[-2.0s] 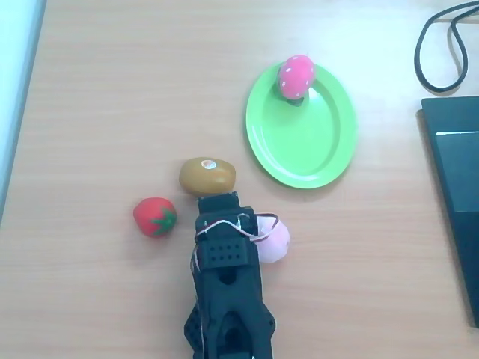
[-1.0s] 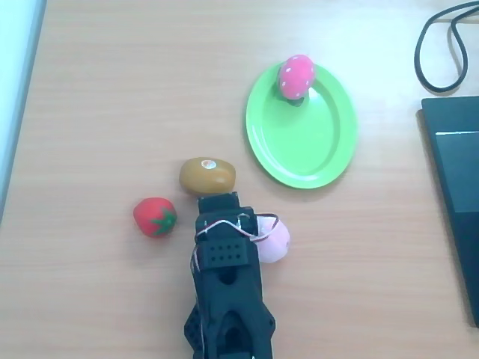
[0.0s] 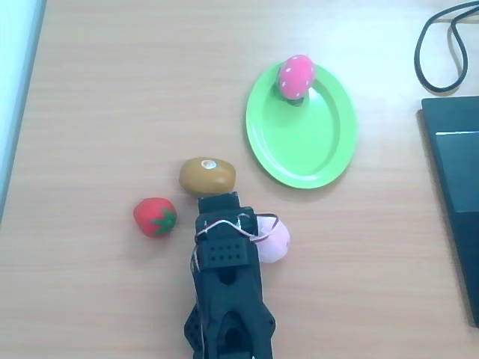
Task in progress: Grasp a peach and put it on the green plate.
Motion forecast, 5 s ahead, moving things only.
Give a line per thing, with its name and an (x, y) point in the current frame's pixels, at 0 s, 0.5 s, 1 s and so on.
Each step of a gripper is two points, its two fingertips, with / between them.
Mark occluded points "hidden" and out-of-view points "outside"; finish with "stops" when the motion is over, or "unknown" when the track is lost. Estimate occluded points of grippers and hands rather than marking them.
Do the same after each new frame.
black robot gripper: (222, 253)/(228, 252) (221, 244)/(227, 244) (218, 224)/(225, 223) (214, 185)/(222, 184) (222, 184)/(233, 185) (228, 190)/(250, 195) (234, 199)/(267, 208) (239, 224)/(276, 231) (241, 229)/(279, 232) (245, 231)/(282, 232) (245, 235)/(283, 238)

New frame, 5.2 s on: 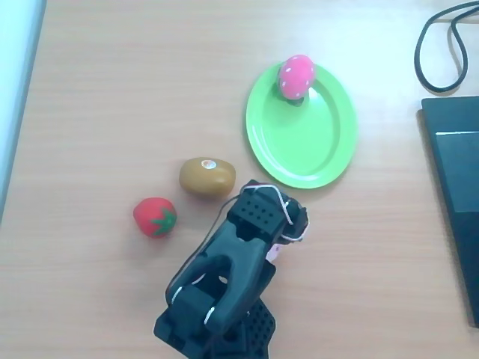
pale pink plush peach: (265, 239) (263, 239) (266, 238) (266, 221) (267, 182) (274, 146) (285, 124) (291, 114) (292, 115) (293, 120) (293, 121)
black robot gripper: (245, 236)/(283, 239) (245, 239)/(280, 243) (250, 237)/(279, 242) (250, 219)/(279, 225) (252, 180)/(281, 186) (259, 143)/(289, 149) (270, 120)/(300, 126) (275, 110)/(306, 116) (276, 112)/(307, 118) (273, 117)/(309, 123) (271, 115)/(311, 121)

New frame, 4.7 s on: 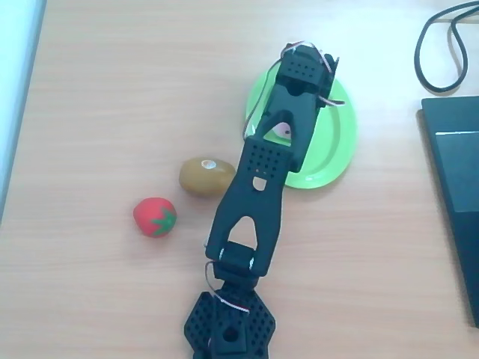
black robot gripper: (271, 117)/(311, 123) (270, 113)/(311, 119) (258, 109)/(298, 114) (239, 105)/(276, 107) (219, 100)/(255, 101) (212, 109)/(243, 108) (211, 131)/(231, 130) (211, 157)/(222, 155) (213, 191)/(221, 190) (214, 221)/(221, 220) (219, 239)/(225, 238)

